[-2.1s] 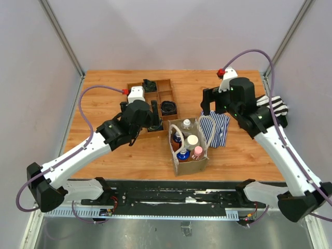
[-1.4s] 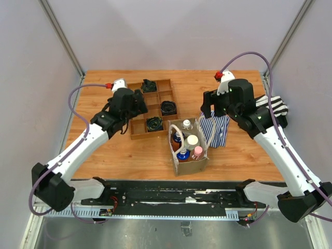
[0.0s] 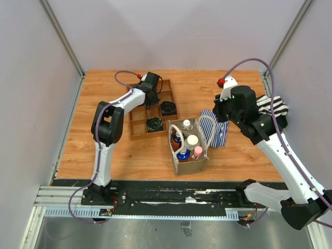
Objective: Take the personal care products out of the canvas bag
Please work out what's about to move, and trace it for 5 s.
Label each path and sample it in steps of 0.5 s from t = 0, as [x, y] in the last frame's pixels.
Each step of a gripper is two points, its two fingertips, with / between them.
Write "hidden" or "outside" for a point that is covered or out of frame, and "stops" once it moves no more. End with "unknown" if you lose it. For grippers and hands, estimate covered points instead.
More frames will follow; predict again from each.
wooden compartment tray: [153, 109] [138, 112] [121, 116] [110, 118] [110, 119] [109, 119] [108, 120] [97, 122] [90, 123] stops
crumpled dark green fabric roll: hidden hidden hidden [98, 97] [97, 98] [96, 98] [96, 98] [93, 100] stops
black fabric roll: [168, 108] [153, 108] [136, 109] [125, 110] [125, 110] hidden hidden hidden hidden hidden hidden
green patterned fabric roll: [154, 124] [142, 126] [129, 128] [120, 130] [120, 130] [119, 131] [116, 133] [109, 136] hidden hidden hidden
black and brown fabric roll: hidden hidden hidden [89, 113] hidden hidden [86, 114] [79, 115] [73, 114] stops
blue and white striped cloth: [214, 129] [214, 129] [214, 129] [214, 129] [214, 129] [214, 129] [214, 129] [214, 129] [214, 129] [214, 129] [213, 122]
robot's left gripper: [155, 104]/[155, 104] [152, 101]/[152, 101] [115, 106]/[115, 106] [104, 112]/[104, 112] [123, 95]/[123, 95] [144, 112]/[144, 112] [148, 121]/[148, 121] [131, 130]/[131, 130] [122, 132]/[122, 132] [130, 120]/[130, 120] [129, 125]/[129, 125]
robot's right gripper: [214, 110]/[214, 110] [215, 111]/[215, 111] [216, 113]/[217, 113] [214, 117]/[215, 116] [211, 118]/[212, 117] [212, 118]/[212, 117] [213, 119]/[214, 119] [212, 120]/[212, 120] [216, 117]/[216, 116] [219, 112]/[219, 112] [208, 131]/[208, 131]

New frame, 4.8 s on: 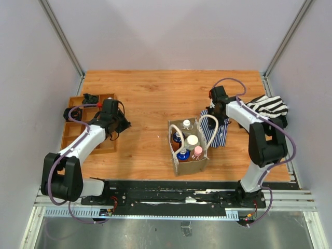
blue and white striped cloth: [214, 129] [211, 112] [244, 95] stops
clear bottle with white cap: [186, 131] [186, 131] [186, 131] [186, 131] [186, 131] [186, 131] [186, 131] [190, 115] [194, 102] [201, 101] [202, 104]
robot's left gripper: [130, 125]/[130, 125] [127, 122]/[127, 122] [126, 120]/[126, 120] [137, 114]/[137, 114] [155, 112]/[164, 109] [155, 110]/[165, 107] [154, 111]/[164, 107] [157, 111]/[163, 109] [157, 111]/[164, 109] [164, 108]/[168, 108] [177, 113]/[183, 114]
robot's right gripper: [210, 128]/[210, 128] [206, 119]/[206, 119] [241, 97]/[241, 97] [210, 75]/[211, 75] [181, 119]/[191, 113] [181, 129]/[189, 123] [179, 130]/[185, 124] [181, 106]/[190, 101] [186, 92]/[195, 87] [195, 90]/[204, 88] [196, 99]/[205, 97]

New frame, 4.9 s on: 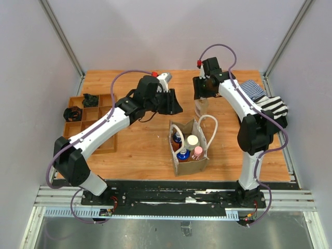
orange bottle with blue pump top: [177, 142] [177, 142] [177, 142] [177, 142] [177, 142] [177, 142] [177, 142] [177, 142] [177, 142] [176, 135] [174, 119]
robot's left gripper: [177, 110]/[183, 110] [170, 129]/[176, 130] [174, 132]/[179, 133] [177, 129]/[183, 132] [178, 124]/[184, 127] [176, 128]/[182, 130] [173, 128]/[180, 131] [176, 132]/[181, 134] [177, 133]/[181, 134] [172, 128]/[175, 129] [172, 102]/[175, 103]
robot's right gripper: [196, 99]/[204, 97] [197, 103]/[214, 98] [187, 126]/[201, 119] [187, 133]/[199, 127] [188, 134]/[202, 126] [190, 135]/[203, 127] [189, 135]/[202, 126] [189, 136]/[202, 128] [186, 134]/[199, 127] [184, 129]/[198, 123] [181, 137]/[193, 130]

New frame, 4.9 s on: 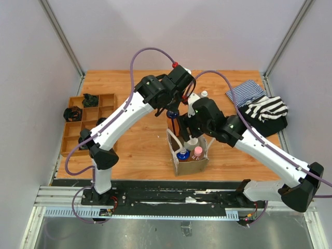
orange bottle with blue pump top: [174, 121] [175, 107] [154, 106] [148, 120] [154, 131] [156, 130] [156, 130] [156, 130] hidden hidden hidden
pale green bottle with cream cap: [190, 145] [190, 145] hidden [188, 122] [205, 111] [221, 119] [224, 133] [224, 134] hidden [224, 134] [224, 134]
robot's left gripper: [171, 106]/[174, 108] [171, 91]/[175, 92] [143, 84]/[147, 84] [144, 106]/[147, 106] [148, 118]/[154, 118] [157, 94]/[170, 95] [180, 115]/[190, 119] [182, 138]/[190, 141] [172, 139]/[181, 142] stops
robot's right gripper: [180, 133]/[192, 126] [186, 145]/[199, 137] [184, 147]/[196, 139] [187, 140]/[195, 134] [200, 100]/[210, 95] [221, 113]/[230, 111] [215, 124]/[234, 121] [207, 125]/[218, 120] [192, 146]/[200, 140] [192, 150]/[200, 143] [193, 151]/[200, 146]

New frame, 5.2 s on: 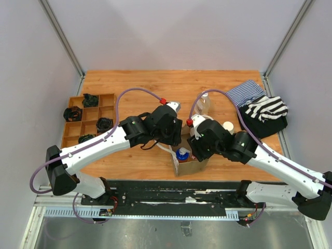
clear bottle with pink cap: [197, 156] [197, 156] [207, 138] [218, 120] [224, 112] [218, 119] [217, 122] stops
orange bottle with blue pump top: [183, 157] [183, 157] hidden hidden hidden [183, 157] [183, 157] [183, 157] [182, 152] [180, 121] [164, 95]
robot's left gripper: [171, 138]/[181, 141] [175, 142]/[184, 144] [174, 144]/[183, 147] [182, 155]/[189, 161] [179, 153]/[187, 158] [178, 150]/[187, 155] [180, 149]/[187, 155] [183, 149]/[187, 152] [182, 147]/[186, 150] [187, 111]/[193, 114] [161, 77]/[167, 78]
robot's right gripper: [193, 153]/[201, 147] [195, 153]/[200, 149] [198, 128]/[204, 124] [216, 93]/[224, 90] [222, 97]/[229, 96] [215, 108]/[220, 107] [210, 106]/[222, 105] [210, 106]/[223, 105] [209, 106]/[228, 104] [216, 103]/[236, 101] [209, 106]/[228, 102]

